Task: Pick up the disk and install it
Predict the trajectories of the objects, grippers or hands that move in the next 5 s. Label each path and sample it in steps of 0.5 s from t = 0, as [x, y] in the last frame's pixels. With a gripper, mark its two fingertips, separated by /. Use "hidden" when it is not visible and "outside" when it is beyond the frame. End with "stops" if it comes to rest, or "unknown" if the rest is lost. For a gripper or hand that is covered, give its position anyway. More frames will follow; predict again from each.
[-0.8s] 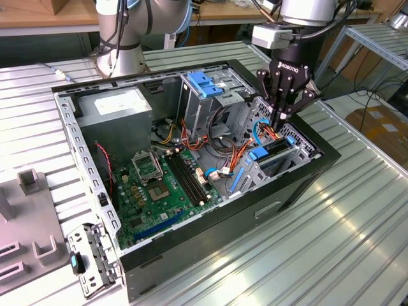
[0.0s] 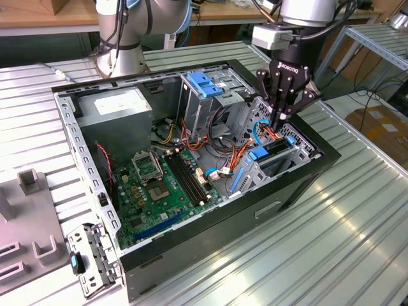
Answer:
gripper: [276, 126]/[279, 127] [274, 125]/[276, 127] [273, 127]/[275, 129] [270, 127]/[272, 128] [273, 131]/[275, 133] [272, 131]/[274, 133] [271, 132]/[273, 134] [271, 133]/[273, 135] [273, 135]/[275, 137] stops

